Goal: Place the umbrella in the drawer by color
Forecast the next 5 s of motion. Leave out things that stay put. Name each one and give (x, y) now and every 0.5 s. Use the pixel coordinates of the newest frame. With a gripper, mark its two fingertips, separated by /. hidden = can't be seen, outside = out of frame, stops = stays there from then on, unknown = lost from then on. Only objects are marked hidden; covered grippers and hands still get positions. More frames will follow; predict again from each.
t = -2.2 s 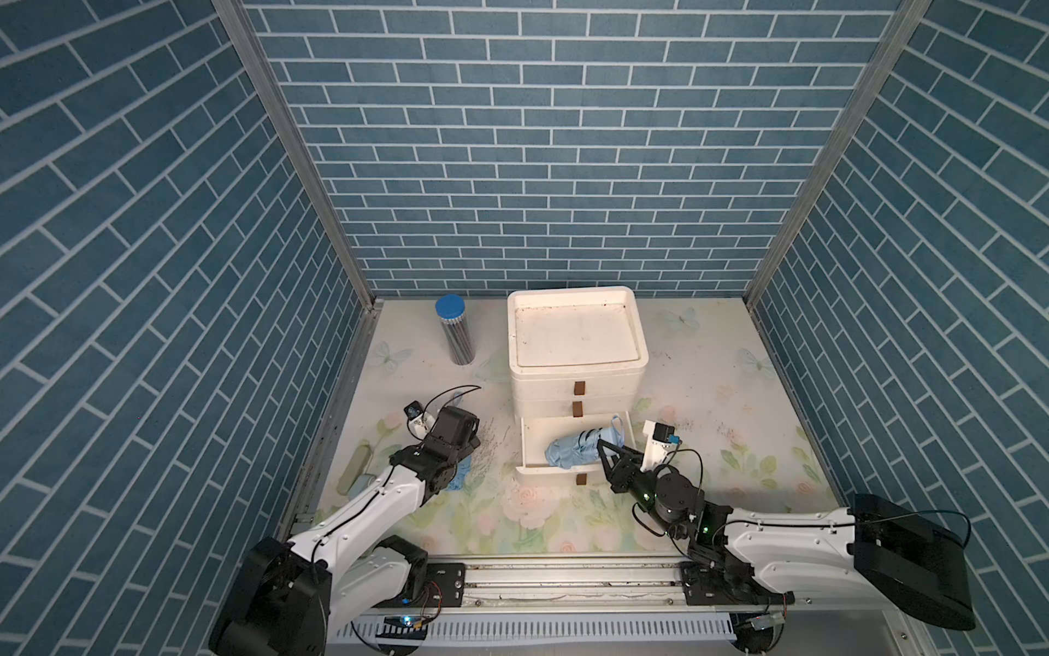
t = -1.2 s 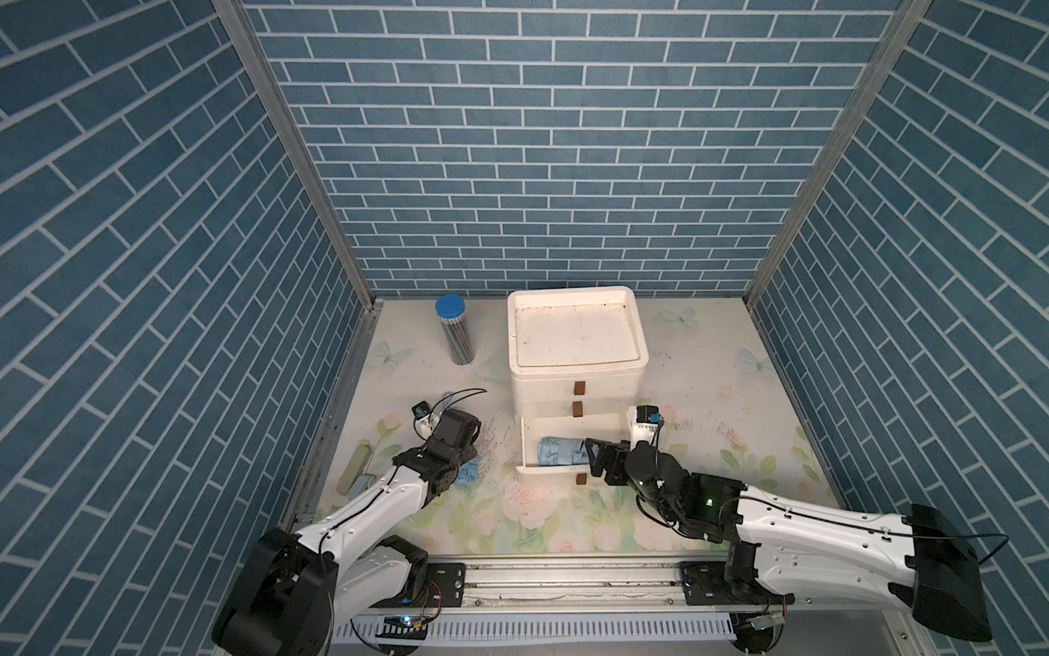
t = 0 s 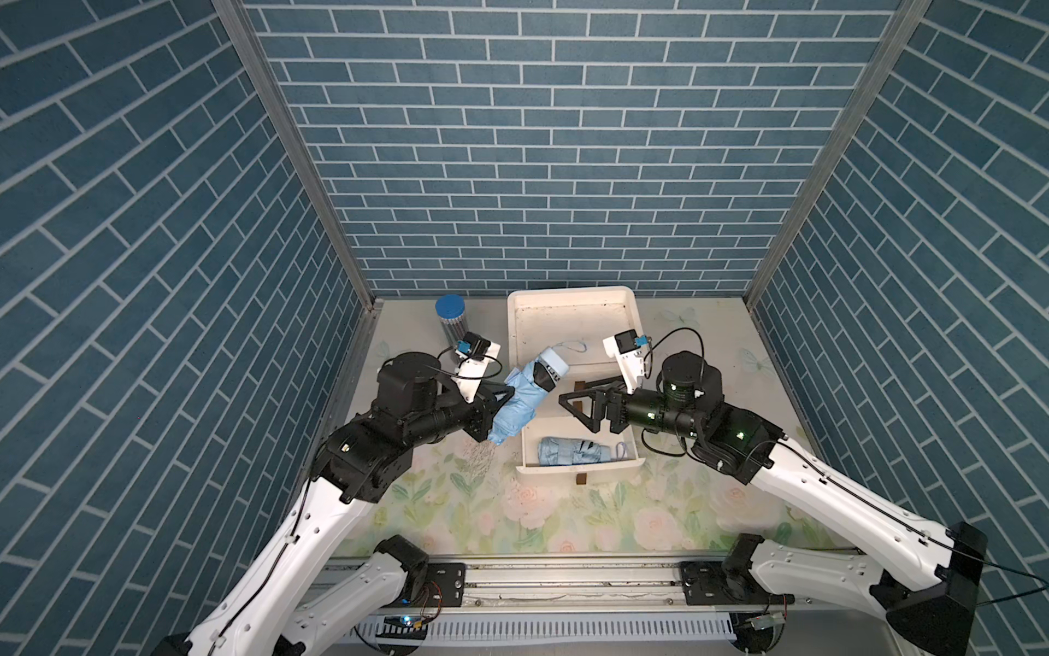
light blue umbrella with dark band: (528, 395) (549, 426) (554, 430) (558, 434) (564, 433) (575, 434) (579, 436) (579, 438) (580, 433) stops
robot's left gripper: (511, 389)/(514, 391) (541, 417)/(543, 419) (546, 420)/(547, 423) (550, 423)/(552, 425) (544, 408)/(555, 422) (503, 368)/(538, 385) (466, 357)/(507, 360) (482, 365)/(519, 368) (488, 368)/(525, 372) stops
robot's right gripper: (560, 399)/(582, 388) (576, 402)/(594, 393) (578, 409)/(589, 400) (575, 412)/(586, 404) (576, 414)/(580, 411) (589, 419)/(595, 417) (607, 423)/(613, 425) (601, 431)/(606, 435) (608, 415)/(629, 428) (584, 434)/(599, 434) (573, 438)/(593, 436)

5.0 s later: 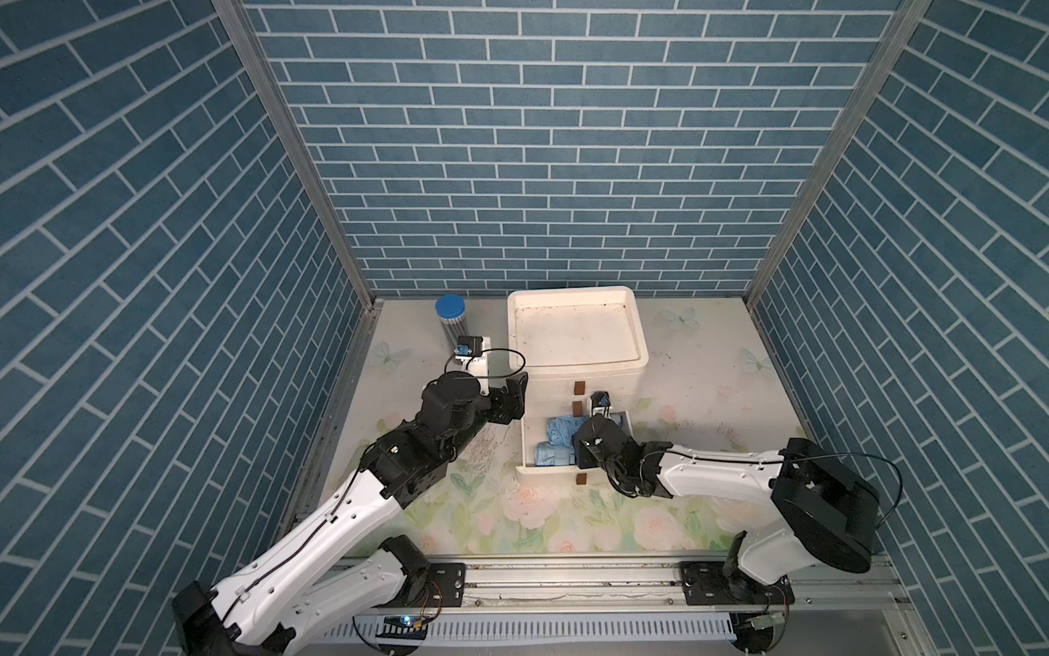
light blue folded umbrella: (575, 454) (574, 454) (574, 454) (574, 454) (570, 446) (569, 431) hidden hidden hidden hidden hidden
white drawer with brown handle: (579, 446) (579, 446) (579, 446) (579, 446) (577, 438) (574, 424) (573, 411) stops
robot's left gripper: (489, 372)/(527, 376) (488, 358)/(529, 360) (496, 340)/(526, 338) (508, 336)/(517, 335) (509, 336)/(517, 335) (509, 336)/(518, 336) (509, 337)/(518, 336) (510, 336)/(518, 336) (504, 339)/(525, 338) (415, 325)/(462, 310) (358, 386)/(401, 363)
robot's right gripper: (573, 438)/(593, 436) (563, 446)/(589, 439) (574, 496)/(600, 484) (571, 489)/(597, 481) (560, 479)/(583, 470) (560, 460)/(583, 452) (560, 442)/(583, 435) (555, 430)/(578, 422) (575, 423)/(604, 414) (627, 396)/(678, 391) (731, 392)/(776, 413)

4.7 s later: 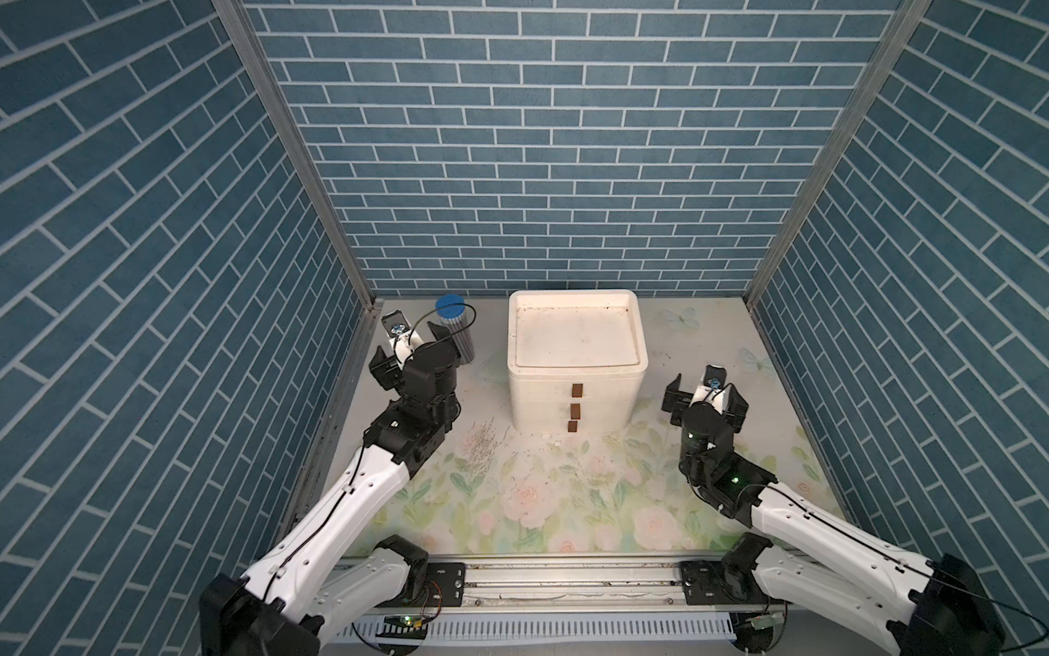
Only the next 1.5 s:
robot's left gripper: (382, 347)/(429, 325) (371, 393)/(414, 376) (397, 389)/(438, 380) (396, 390)/(438, 382)
robot's right gripper: (679, 377)/(728, 387) (734, 404)/(778, 424) (701, 386)/(744, 392) (698, 385)/(740, 390)

